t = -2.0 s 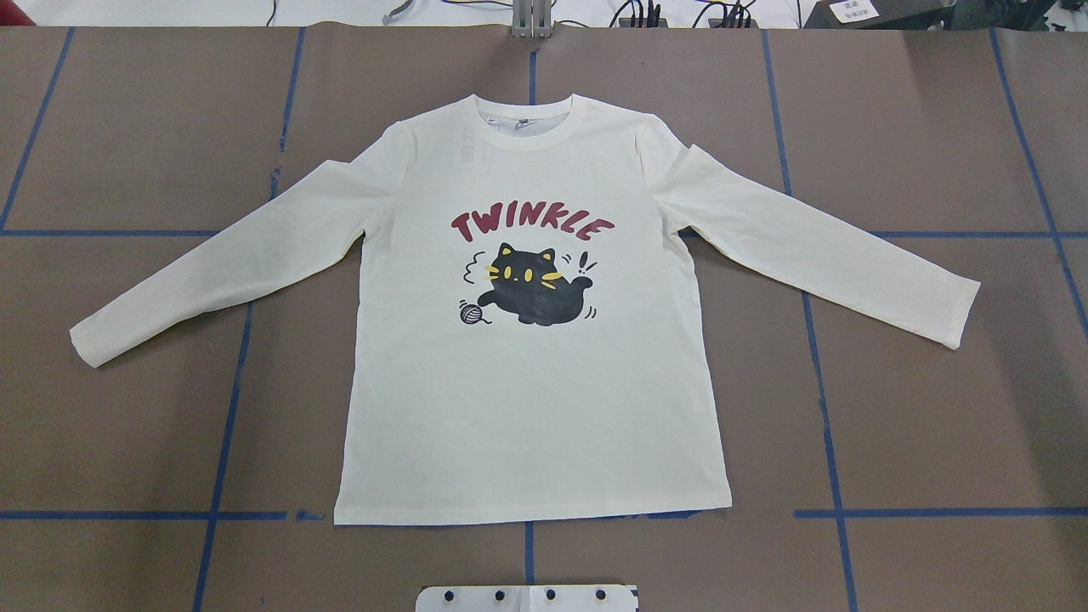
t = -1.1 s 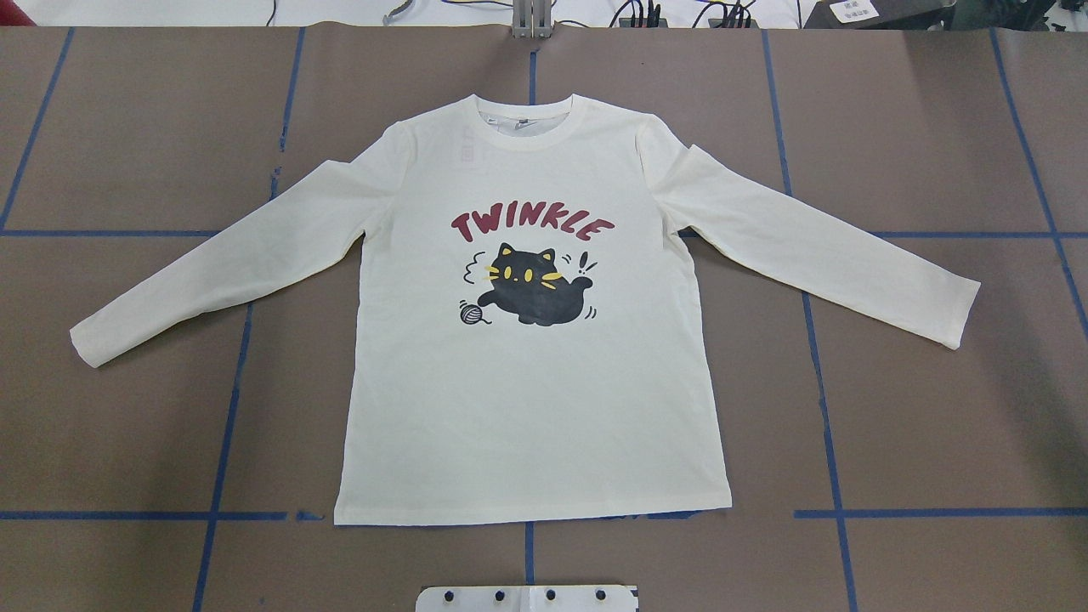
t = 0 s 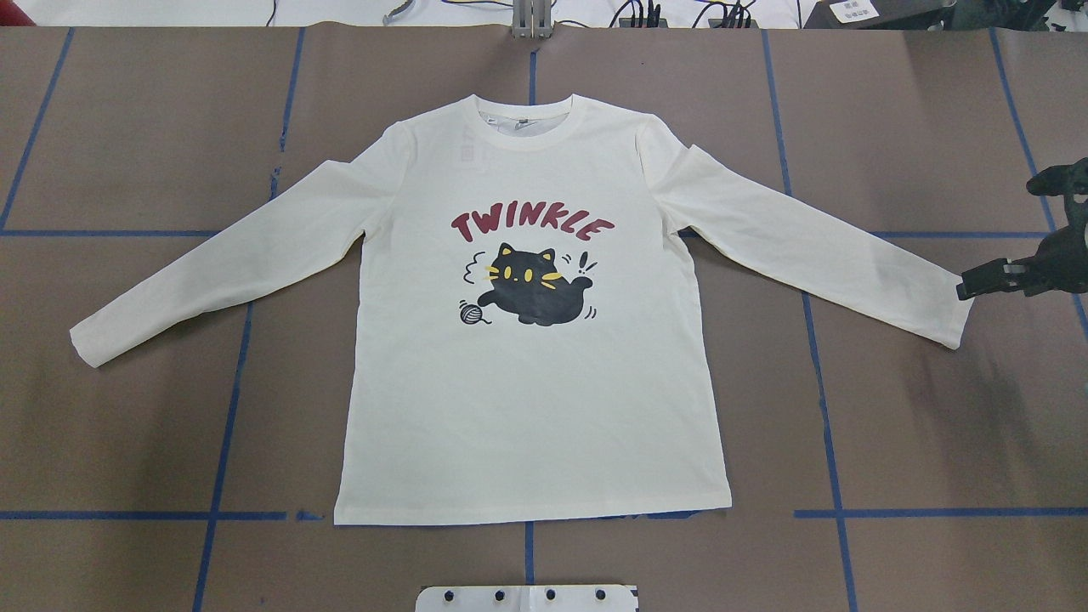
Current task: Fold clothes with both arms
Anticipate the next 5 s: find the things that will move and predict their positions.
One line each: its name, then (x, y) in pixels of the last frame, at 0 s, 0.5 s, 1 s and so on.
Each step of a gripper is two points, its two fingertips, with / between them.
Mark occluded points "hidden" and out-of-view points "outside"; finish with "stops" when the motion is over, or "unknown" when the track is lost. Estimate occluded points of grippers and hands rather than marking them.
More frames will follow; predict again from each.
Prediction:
white long-sleeve cat shirt: (527, 309) (527, 309) (527, 309) (527, 309) (527, 309) (527, 309) (527, 309) (523, 309) (514, 309) (505, 310) (495, 311)
robot's right gripper: (963, 293)/(1025, 289) (947, 305)/(1005, 301) (939, 302)/(996, 299) (944, 314)/(1000, 312) (943, 320)/(995, 318) (942, 318)/(977, 316) (944, 315)/(955, 315) (939, 305)/(940, 305) (868, 257)/(869, 257) (696, 127)/(697, 128) (480, 57)/(482, 57)

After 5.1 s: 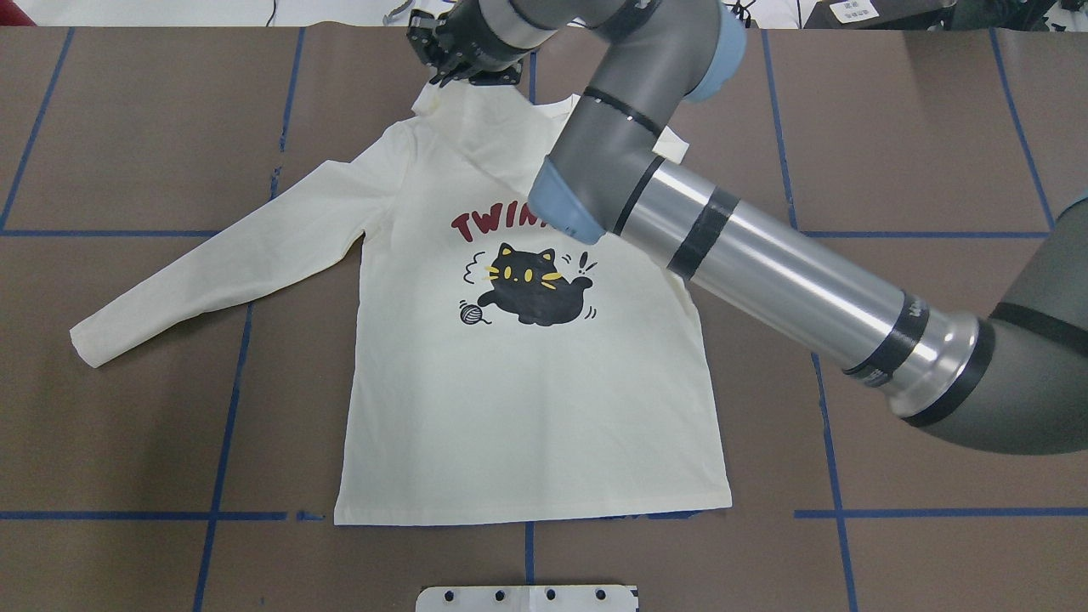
robot's left gripper: outside outside outside outside (13, 285)/(73, 263) (29, 323)/(86, 292) (52, 350)/(109, 318) (69, 360)/(120, 332) (81, 355)/(114, 337) (113, 336)/(115, 335) (205, 269)/(207, 268)
robot's right gripper: (436, 81)/(438, 82) (391, 143)/(401, 146) (320, 155)/(373, 168) (338, 154)/(412, 170) (509, 160)/(582, 166) (627, 171)/(698, 171) (636, 173)/(708, 172) (637, 172)/(709, 171) (640, 173)/(711, 172) (659, 178)/(730, 178) (787, 210)/(859, 204)

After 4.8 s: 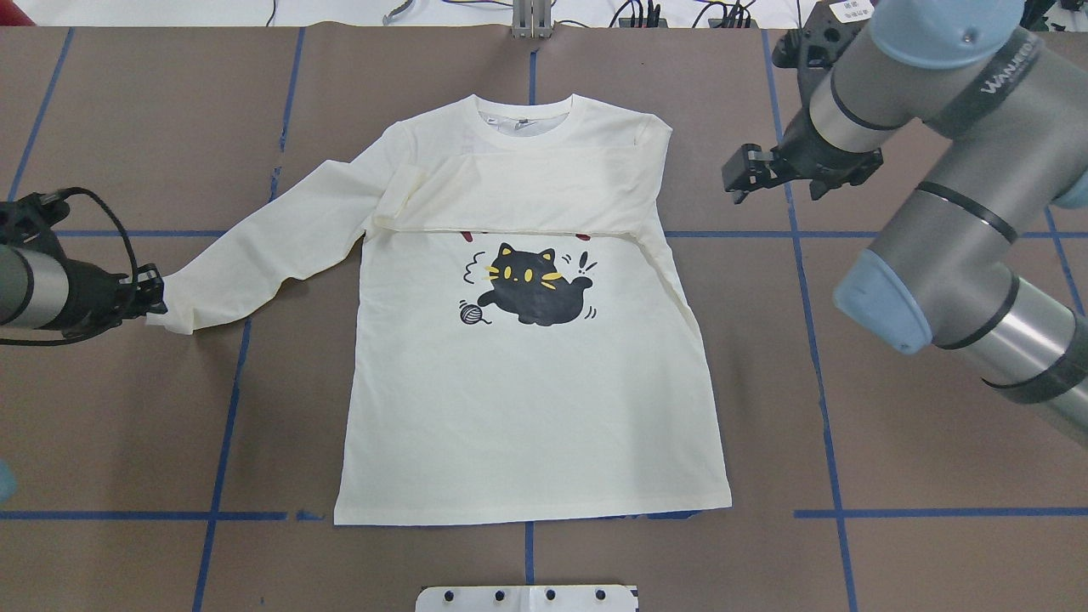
white long-sleeve cat shirt: (500, 315) (510, 315) (521, 315) stops
robot's left gripper: (163, 305)/(165, 304) (324, 177)/(327, 175) (514, 79)/(517, 78) (572, 107)/(574, 106) (619, 153)/(629, 147) (599, 166)/(656, 140) (543, 208)/(602, 186) (402, 256)/(470, 249) (356, 274)/(428, 270) stops
robot's right gripper: (742, 198)/(813, 194) (875, 221)/(947, 212) (927, 224)/(1000, 214) (927, 223)/(1000, 213) (920, 220)/(990, 211) (908, 220)/(976, 213) (834, 245)/(898, 247) (727, 354)/(791, 363) (679, 446)/(743, 457) (682, 467)/(743, 476) (688, 476)/(739, 485)

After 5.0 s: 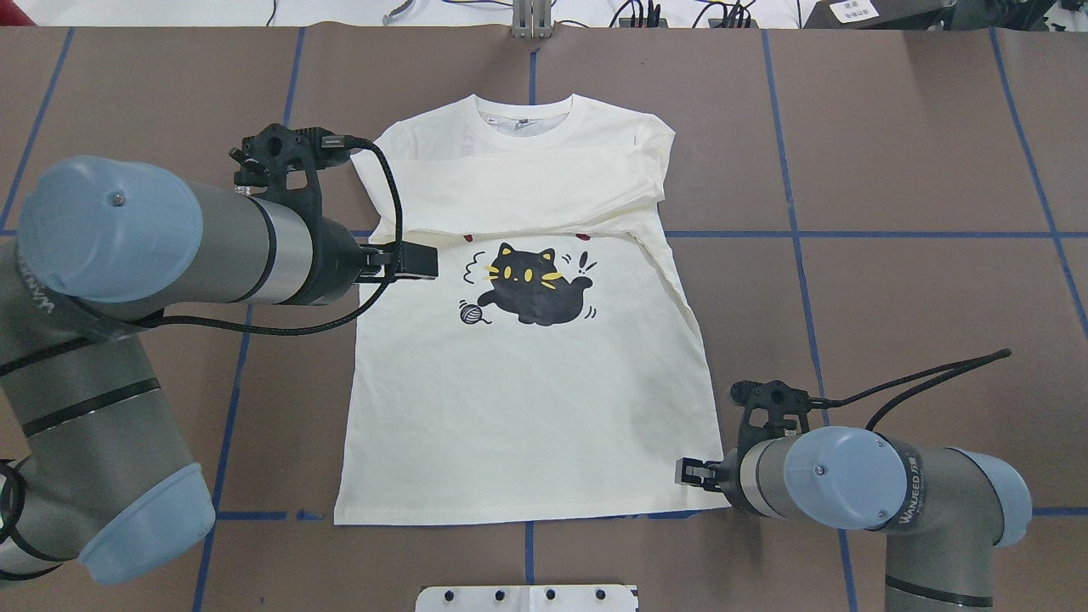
robot's left gripper: (357, 274)/(430, 269) (357, 274)/(431, 269) (357, 274)/(431, 269) (353, 297)/(426, 289) (344, 439)/(413, 417) (326, 504)/(393, 478) (309, 507)/(374, 483) (313, 514)/(370, 494) (329, 513)/(363, 501) (345, 509)/(354, 506) (349, 506)/(351, 506)
robot's right gripper: (687, 476)/(739, 484) (694, 485)/(737, 492) (706, 491)/(719, 493) (706, 485)/(708, 485) (694, 472)/(696, 473) (690, 466)/(692, 467) (691, 463)/(693, 463) (693, 459)/(694, 460) stops

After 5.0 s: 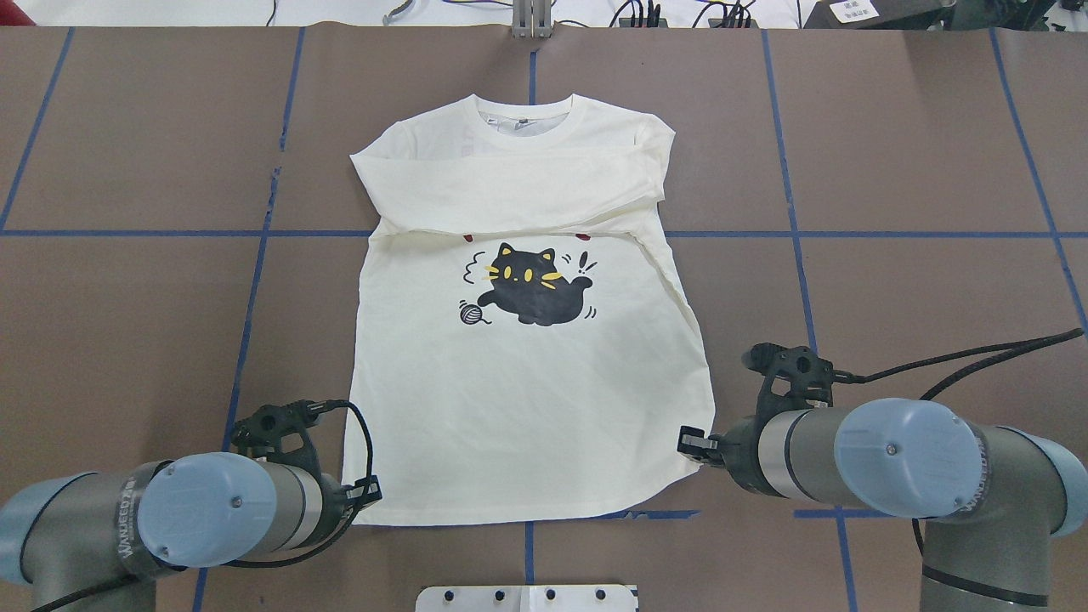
white long-sleeve cat shirt: (525, 316) (535, 372) (542, 425) (533, 425) (532, 363) (532, 327) (534, 309) stops
robot's left gripper: (350, 506)/(351, 506) (343, 526)/(345, 526) outside (324, 599)/(326, 598) (314, 454)/(316, 453) (349, 316)/(351, 315) (331, 250)/(332, 250) (342, 248)/(344, 247) (369, 236)/(370, 235) (371, 230)/(375, 229) (333, 222)/(391, 205)
robot's right gripper: (695, 452)/(697, 453) (729, 490)/(731, 491) (791, 610)/outside (752, 549)/(754, 550) (738, 402)/(740, 402) (731, 276)/(733, 276) (708, 199)/(710, 200) (709, 179)/(711, 179) (687, 181)/(688, 181) (675, 187)/(686, 189) (652, 206)/(707, 213)

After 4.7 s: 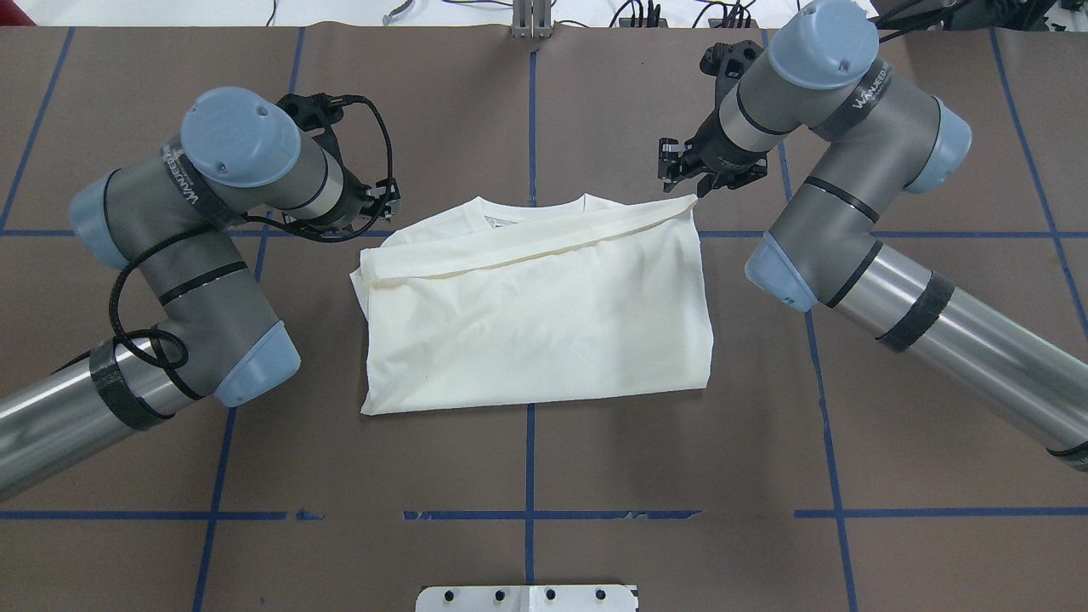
white long-sleeve cat shirt: (536, 304) (536, 304) (536, 304) (536, 304) (536, 304) (537, 306) (578, 356) (619, 417) (643, 456) stops
robot's left gripper: (353, 228)/(384, 219) (327, 219)/(391, 200) (327, 216)/(392, 196) (332, 218)/(398, 196) (332, 218)/(397, 196) (334, 217)/(400, 196) (335, 217)/(401, 195) (338, 220)/(404, 198) (381, 316)/(443, 289) (409, 438)/(464, 410) (416, 474)/(469, 449)
robot's right gripper: (668, 188)/(695, 192) (654, 246)/(714, 252) (666, 343)/(727, 348) (680, 366)/(736, 372) (687, 384)/(707, 385) (697, 389)/(697, 389) (725, 472)/(725, 472) outside (703, 601)/(748, 605) (674, 497)/(745, 513) (670, 483)/(740, 501)

